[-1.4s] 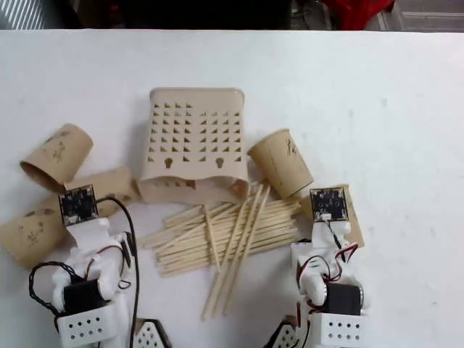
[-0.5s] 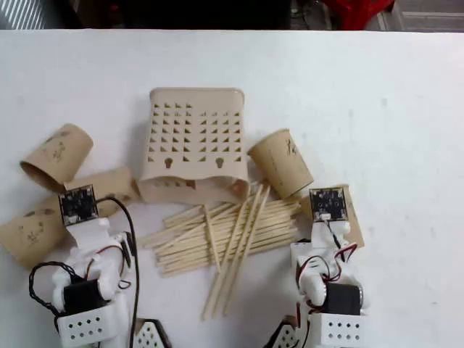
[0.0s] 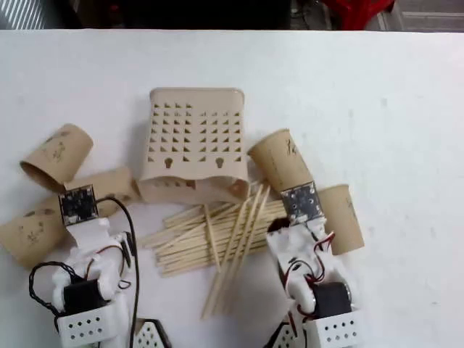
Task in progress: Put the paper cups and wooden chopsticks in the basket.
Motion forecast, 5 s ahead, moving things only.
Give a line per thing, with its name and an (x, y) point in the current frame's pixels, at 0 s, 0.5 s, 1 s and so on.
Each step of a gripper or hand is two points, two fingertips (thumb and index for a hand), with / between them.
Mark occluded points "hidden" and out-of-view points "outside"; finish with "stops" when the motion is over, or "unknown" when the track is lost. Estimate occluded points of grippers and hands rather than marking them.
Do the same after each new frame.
beige plastic basket: (194, 147) (194, 147) (194, 147) (194, 147) (191, 145) (190, 145) (193, 148) (192, 147) (186, 129) (190, 109) (191, 107)
wooden chopstick: (207, 216) (207, 216) (207, 216) (207, 216) (203, 213) (200, 212) (198, 211) stops
right gripper: (276, 221)/(289, 219) (253, 206)/(270, 201) (230, 190)/(252, 183) (231, 181)/(252, 173) (226, 178)/(245, 172) (230, 170)/(246, 165) (238, 159)/(252, 156) (243, 145)/(255, 142) (240, 119)/(251, 116) (242, 99)/(253, 98) (242, 97)/(253, 95)

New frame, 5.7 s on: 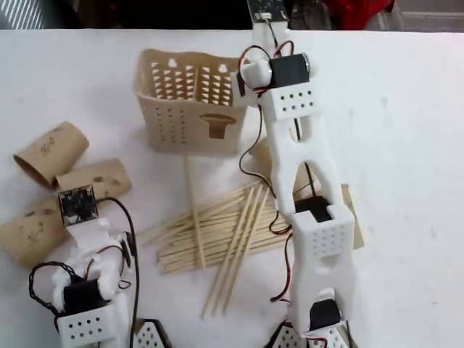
beige plastic basket: (191, 104) (191, 114) (189, 120) (183, 128) (179, 136) (183, 133) (184, 130) (186, 127) stops
brown paper cup: (332, 220) (332, 220) (332, 220) (332, 220) (332, 220) (332, 220) (332, 220) (332, 220) (332, 220) (338, 213) (333, 158)
brown paper cup: (281, 163) (281, 163) (281, 163) (281, 163) (281, 163) (281, 163) (281, 163) (281, 163) (281, 163) (282, 158) (286, 153)
wooden chopstick: (194, 211) (196, 214) (198, 221) (196, 227) (191, 226) (190, 218) (196, 214) stops
right gripper: (242, 93)/(253, 91) (240, 108)/(252, 106) (237, 119)/(249, 116) (232, 127)/(243, 123) (227, 134)/(239, 130) (229, 132)/(245, 127) (256, 137)/(278, 132) (315, 162)/(338, 163) (336, 182)/(356, 184) (350, 186)/(361, 188) (355, 145)/(365, 145)

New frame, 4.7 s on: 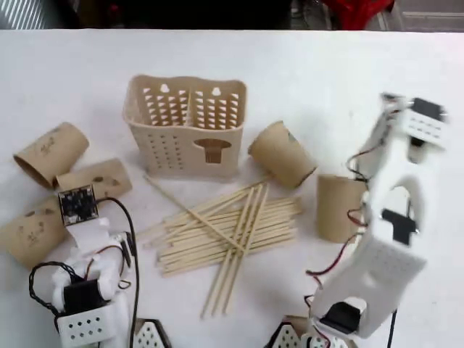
brown paper cup: (342, 209) (327, 124) (264, 86) (210, 87) (213, 100) (214, 112) stops
right gripper: (360, 184)/(368, 186) (352, 119)/(363, 117) (290, 87)/(302, 83) (232, 85)/(248, 79) (251, 96)/(276, 90) (299, 109)/(330, 108) (318, 139)/(351, 138) (188, 161)/(226, 138) (123, 233)/(148, 192) (129, 240)/(154, 199) (197, 144)/(232, 128)
human hand: outside outside outside outside outside outside outside (19, 321)/(32, 279) (136, 289)/(107, 206) (55, 279)/(86, 270) outside

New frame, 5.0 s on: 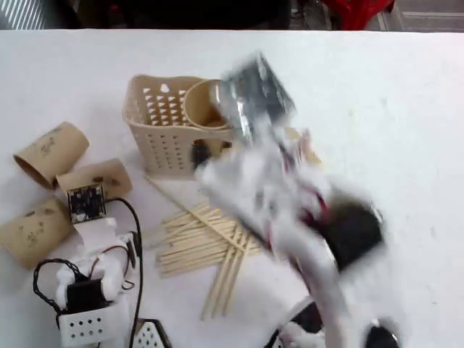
brown paper cup: (287, 152) (287, 152) (294, 153) (300, 154) (315, 152) (322, 137) (271, 85) (228, 67) (215, 78) (216, 97) (211, 105)
right gripper: (197, 144)/(232, 128) (267, 126)/(297, 123) (281, 128)/(307, 125) (296, 129)/(316, 128) (321, 133)/(336, 133) (338, 126)/(350, 126) (299, 80)/(311, 75) (253, 68)/(264, 63) (235, 75)/(246, 70) (227, 88)/(243, 81) (226, 105)/(248, 96)

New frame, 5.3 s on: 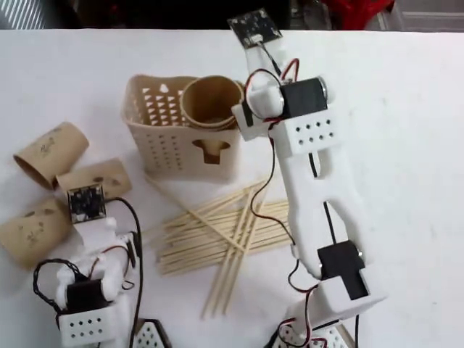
brown paper cup: (36, 232) (36, 232) (36, 232) (36, 232) hidden (36, 232) (33, 228) (30, 220) (31, 219) (30, 218) (36, 208)
left gripper: (107, 238)/(96, 239) (107, 238)/(96, 239) (107, 238)/(97, 239) (92, 229)/(77, 229) (45, 219)/(13, 212) (29, 223)/(6, 204) (15, 234)/(1, 229) (16, 211)/(4, 223) (21, 212)/(7, 223) (19, 218)/(6, 224) (35, 206)/(17, 210)
right gripper: (245, 119)/(267, 111) (283, 141)/(307, 136) (305, 214)/(322, 210) (311, 231)/(323, 228) (309, 236)/(320, 234) stops

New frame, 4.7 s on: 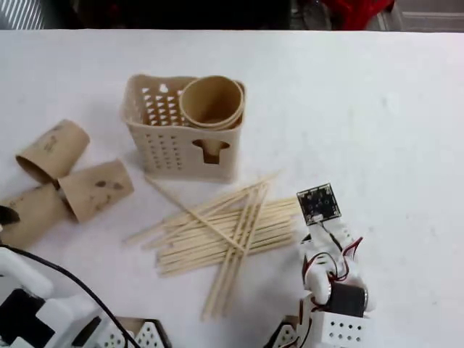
brown paper cup: (30, 217) (39, 202) (49, 188) (51, 182) (53, 178) hidden (143, 58) (172, 77) (199, 92) (209, 97) (212, 102)
brown paper cup: (53, 152) (57, 145) (59, 140) (63, 138) hidden hidden (36, 138) stops
brown paper cup: (95, 190) (100, 186) (104, 182) (106, 182) stops
left gripper: (19, 217)/(6, 223) (46, 198)/(24, 202) (59, 180)/(39, 183) (72, 165)/(47, 172) (76, 161)/(57, 167) (62, 144)/(48, 146) (122, 95)/(110, 92) (195, 95)/(187, 88) (221, 106)/(213, 100) (227, 105)/(217, 98) (218, 117)/(196, 105)

